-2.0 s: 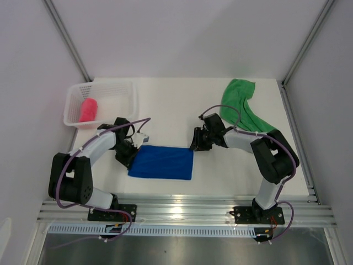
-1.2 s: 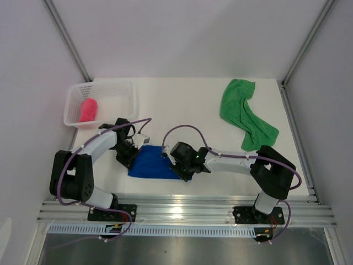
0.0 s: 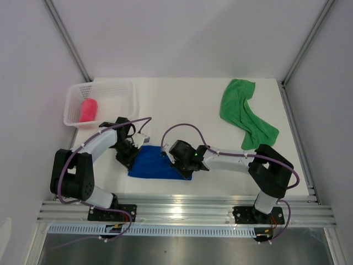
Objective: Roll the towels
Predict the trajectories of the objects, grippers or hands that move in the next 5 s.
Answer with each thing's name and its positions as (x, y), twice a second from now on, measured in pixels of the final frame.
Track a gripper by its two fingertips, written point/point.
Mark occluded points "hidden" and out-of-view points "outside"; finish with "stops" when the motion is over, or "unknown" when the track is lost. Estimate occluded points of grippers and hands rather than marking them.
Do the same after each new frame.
blue towel: (162, 162) (160, 165) (159, 167) (159, 167) (159, 167) (159, 167) (159, 169) (163, 171) stops
robot's left gripper: (131, 170)/(131, 170) (130, 171)/(130, 171) (127, 179)/(128, 180) (123, 171)/(128, 175) (131, 159)/(136, 163) (135, 154)/(137, 155) (136, 154)/(136, 154) (137, 151)/(142, 154) (130, 145)/(137, 150) (113, 154)/(123, 158) (113, 154)/(122, 158)
robot's right gripper: (182, 175)/(182, 175) (183, 175)/(183, 175) (181, 185)/(183, 182) (185, 158)/(189, 156) (189, 158)/(193, 157) (185, 155)/(189, 155) (190, 159)/(190, 159) (195, 166)/(195, 166) (189, 144)/(196, 141) (147, 158)/(150, 151) (147, 156)/(150, 149)

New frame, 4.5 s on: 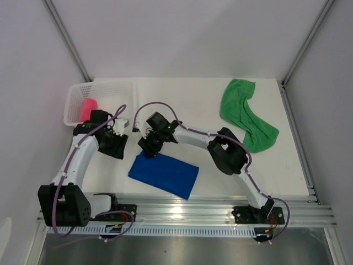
blue towel: (164, 173) (164, 173) (164, 173) (164, 172) (174, 160) (184, 148) (185, 147) (185, 147) (184, 148) (181, 150) (180, 154)
robot's left gripper: (113, 154)/(122, 158) (113, 154)/(122, 158) (112, 153)/(121, 157) (112, 153)/(121, 157) (116, 153)/(125, 157) (161, 155)/(163, 165) (173, 169)/(168, 183) (174, 167)/(172, 175) (170, 169)/(170, 169) (168, 171)/(168, 171) (168, 173)/(168, 173)
robot's right gripper: (147, 158)/(150, 151) (147, 155)/(150, 148) (145, 158)/(148, 151) (145, 155)/(146, 155) (184, 131)/(184, 131) (198, 125)/(203, 126) (198, 121)/(202, 121) (201, 132)/(206, 131) (209, 147)/(213, 140) (193, 180)/(193, 170) (189, 174)/(189, 172)

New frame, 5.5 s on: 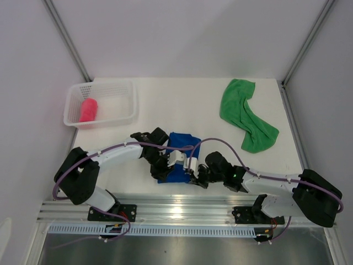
robot's left gripper: (165, 177)/(165, 181) (165, 176)/(165, 184) (166, 177)/(166, 178) (168, 178)/(168, 178) (168, 175)/(168, 176) (168, 172)/(169, 174) (168, 170)/(169, 173) (169, 164)/(171, 170) (172, 156)/(173, 165) (173, 168)/(171, 178) (172, 169)/(170, 179)
robot's right gripper: (188, 181)/(188, 181) (189, 178)/(189, 178) (191, 179)/(191, 179) (193, 182)/(193, 182) (195, 177)/(198, 173) (187, 175)/(188, 175) (185, 173)/(185, 173) (188, 172)/(188, 172) (187, 171)/(187, 171) stops

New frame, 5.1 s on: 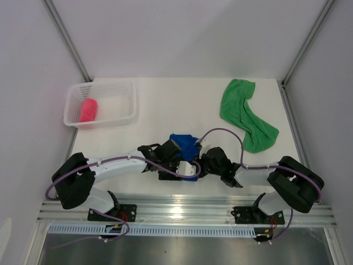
robot's left gripper: (172, 168)/(171, 178) (169, 172)/(168, 181) (170, 170)/(169, 180) (171, 172)/(171, 175) (169, 174)/(169, 174) (164, 177)/(164, 177) (163, 177)/(163, 177) (164, 176)/(164, 176) (164, 176)/(164, 176) (164, 176)/(164, 177) (163, 173)/(163, 179)
robot's right gripper: (188, 169)/(188, 169) (188, 169)/(188, 169) (188, 168)/(188, 168) (189, 167)/(189, 167) (196, 158)/(199, 156) (199, 168)/(203, 161) (194, 176)/(195, 168) (186, 177)/(187, 168) (186, 177)/(187, 168) (185, 175)/(185, 174) (188, 173)/(188, 172)

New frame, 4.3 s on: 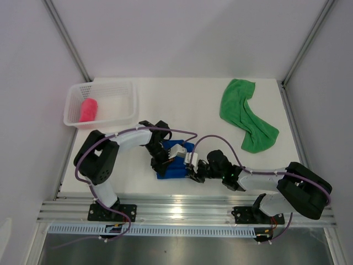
robot's left gripper: (164, 176)/(164, 176) (164, 173)/(164, 179) (165, 172)/(166, 180) (163, 178)/(163, 179) (162, 168)/(164, 172) (160, 156)/(163, 162) (170, 162)/(170, 171) (172, 162)/(171, 171) (172, 163)/(172, 171) (172, 165)/(172, 165) (169, 168)/(169, 168)
robot's right gripper: (184, 176)/(185, 172) (187, 174)/(188, 173) (188, 173)/(188, 172) (186, 179)/(187, 178) (187, 175)/(188, 174) (186, 169)/(187, 169) (186, 166)/(187, 166) (186, 166)/(187, 166) (194, 159)/(199, 158) (205, 156)/(211, 154) (191, 175)/(193, 166)

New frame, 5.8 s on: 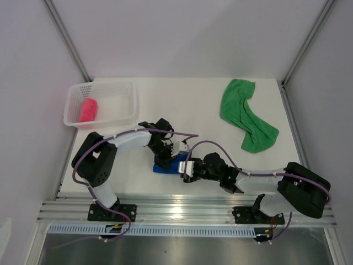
blue towel: (173, 161) (173, 161) (172, 162) (174, 162) (177, 163) (175, 169) (176, 171) (176, 169) stops
robot's left gripper: (168, 171)/(168, 171) (168, 171)/(168, 171) (167, 169)/(167, 173) (158, 168)/(159, 174) (162, 163)/(163, 172) (161, 172)/(161, 172) (161, 171)/(162, 176) (159, 156)/(162, 166) (168, 160)/(169, 170) (172, 162)/(173, 168) (172, 162)/(174, 168)
robot's right gripper: (180, 172)/(181, 162) (180, 174)/(181, 165) (181, 170)/(182, 170) (184, 171)/(184, 171) (186, 171)/(186, 171) (185, 175)/(185, 175) (187, 176)/(187, 176) (187, 173)/(187, 173) (186, 171)/(186, 171) (187, 168)/(189, 167) (200, 153)/(207, 147)

